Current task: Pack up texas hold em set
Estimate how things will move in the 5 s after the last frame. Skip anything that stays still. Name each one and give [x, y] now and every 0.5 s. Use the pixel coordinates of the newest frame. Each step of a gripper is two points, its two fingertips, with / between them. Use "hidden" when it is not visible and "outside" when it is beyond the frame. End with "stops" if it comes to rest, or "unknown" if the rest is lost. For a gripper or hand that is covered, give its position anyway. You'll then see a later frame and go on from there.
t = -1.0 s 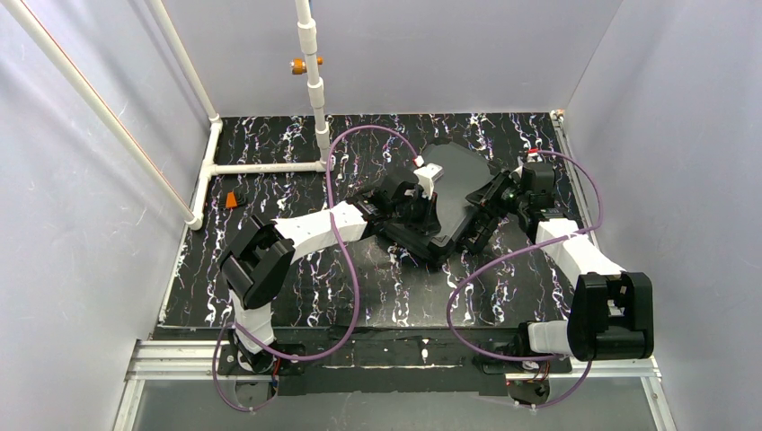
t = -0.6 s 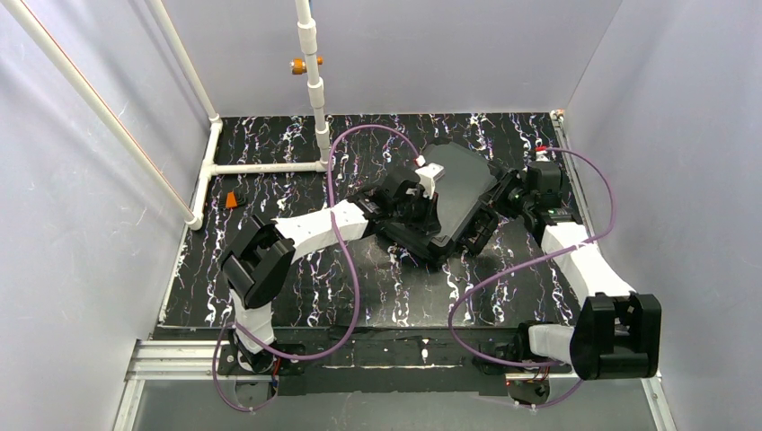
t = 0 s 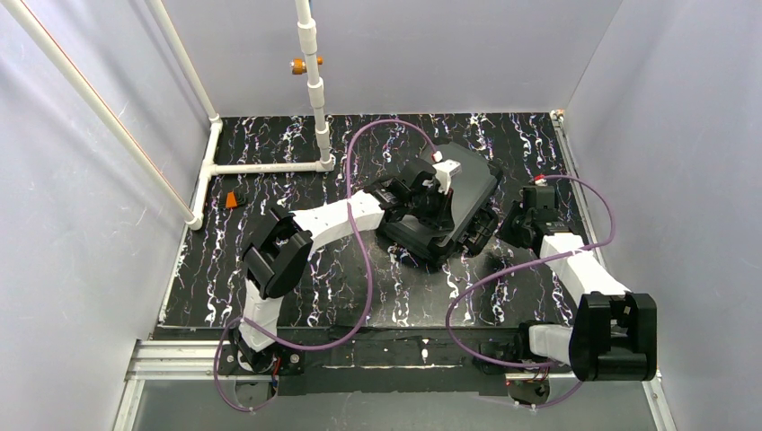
robot's right gripper: [499, 233]/[499, 234] [494, 237]/[494, 237] [489, 225]/[489, 225] [479, 222]/[479, 222] [479, 220]/[479, 220] [478, 218]/[478, 218] [477, 219]/[477, 219] [473, 213]/[474, 213] [474, 212]/[474, 212] [475, 209]/[477, 210] [479, 208]/[480, 209]

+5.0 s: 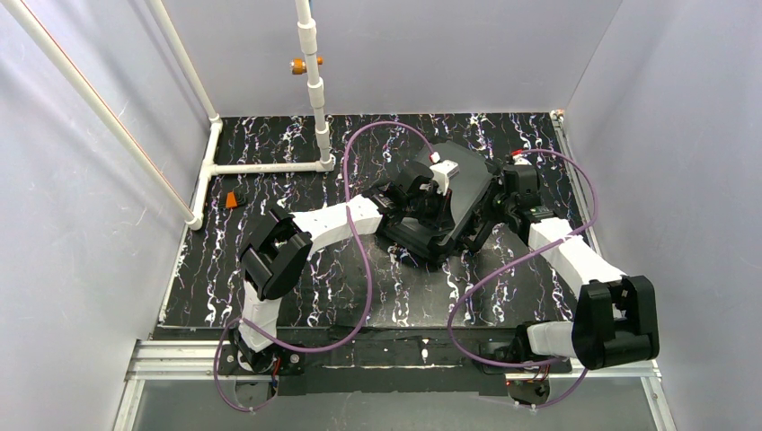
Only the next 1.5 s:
robot's right gripper: [476, 206]/[478, 207] [482, 217]/[483, 217] [480, 228]/[480, 228] [481, 224]/[481, 224]

